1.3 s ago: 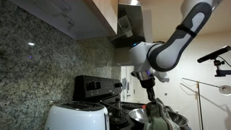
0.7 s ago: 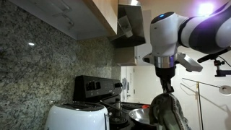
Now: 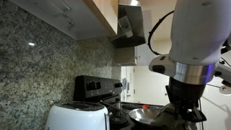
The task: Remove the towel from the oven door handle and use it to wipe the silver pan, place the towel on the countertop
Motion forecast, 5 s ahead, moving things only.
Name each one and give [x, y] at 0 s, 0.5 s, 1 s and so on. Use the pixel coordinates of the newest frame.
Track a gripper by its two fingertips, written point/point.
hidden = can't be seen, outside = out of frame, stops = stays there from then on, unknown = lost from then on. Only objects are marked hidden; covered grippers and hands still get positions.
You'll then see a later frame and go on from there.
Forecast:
green patterned towel: [173, 123] [167, 128] hidden hidden hidden hidden hidden hidden hidden hidden hidden
gripper: [177, 117]/[178, 118] outside outside outside outside outside outside outside [190, 123]/outside [189, 116]/[213, 128] [184, 113]/[203, 125]

